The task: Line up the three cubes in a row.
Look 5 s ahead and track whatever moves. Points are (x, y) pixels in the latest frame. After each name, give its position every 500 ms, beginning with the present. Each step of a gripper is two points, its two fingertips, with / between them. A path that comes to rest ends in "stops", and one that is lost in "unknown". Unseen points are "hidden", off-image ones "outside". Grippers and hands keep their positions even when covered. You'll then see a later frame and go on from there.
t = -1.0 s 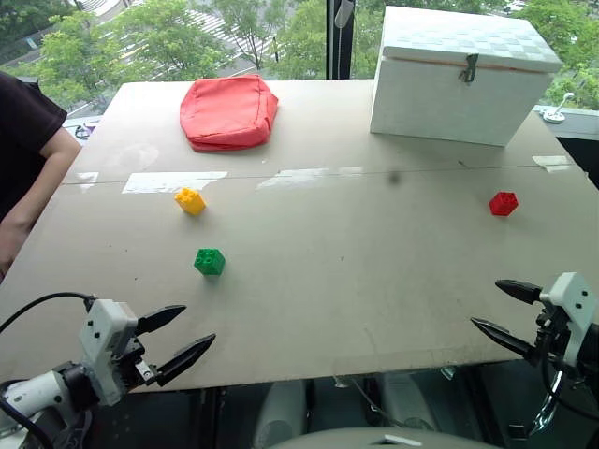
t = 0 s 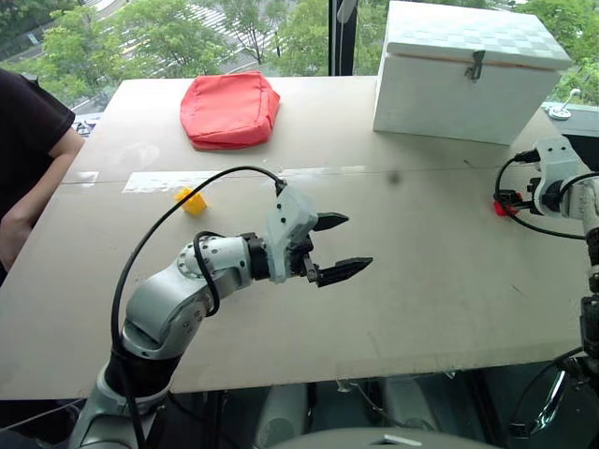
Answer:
red cube: (504, 204) (506, 201) (397, 216) (366, 226) (364, 235) stops
green cube: hidden hidden (200, 266) hidden hidden (208, 264) (225, 254) (268, 231) (311, 235) stops
left gripper: (349, 219)/(373, 259) (355, 213)/(379, 254) (288, 241)/(312, 278) (269, 245)/(293, 285) (262, 247)/(288, 285) (225, 248)/(252, 270) (217, 243)/(240, 251) (268, 225)/(284, 240) (314, 225)/(319, 247) (318, 227)/(323, 251) (299, 210)/(306, 241)
right gripper: (498, 192)/(495, 199) (499, 192)/(495, 202) (393, 203)/(388, 226) (360, 212)/(361, 237) (354, 216)/(361, 243) (361, 206)/(364, 248) (380, 219)/(374, 269) (407, 231)/(393, 277) (445, 248)/(424, 291) (451, 249)/(428, 291) (445, 244)/(424, 287)

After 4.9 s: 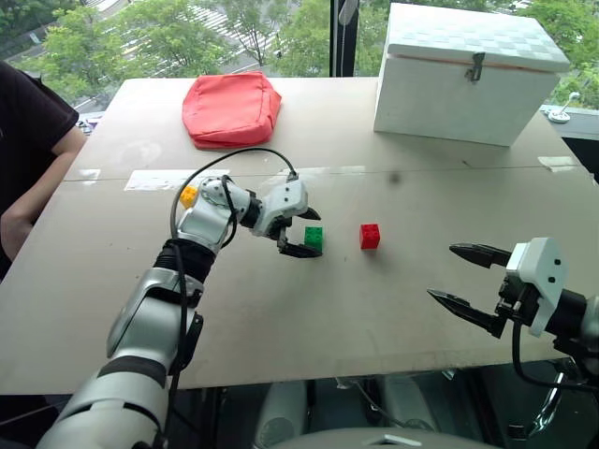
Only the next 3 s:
yellow cube: (191, 199) (191, 199) (192, 199) (221, 212) (252, 228) (253, 237) (252, 240)
left gripper: (321, 219)/(322, 254) (210, 172)/(241, 191) (199, 185)/(218, 196) (227, 202)/(237, 215) (260, 219)/(265, 238) (263, 228)/(264, 247) (262, 232)/(262, 251)
right gripper: (448, 247)/(427, 290) (432, 232)/(414, 275) (427, 233)/(411, 277) (426, 234)/(411, 279) (430, 237)/(414, 284) stops

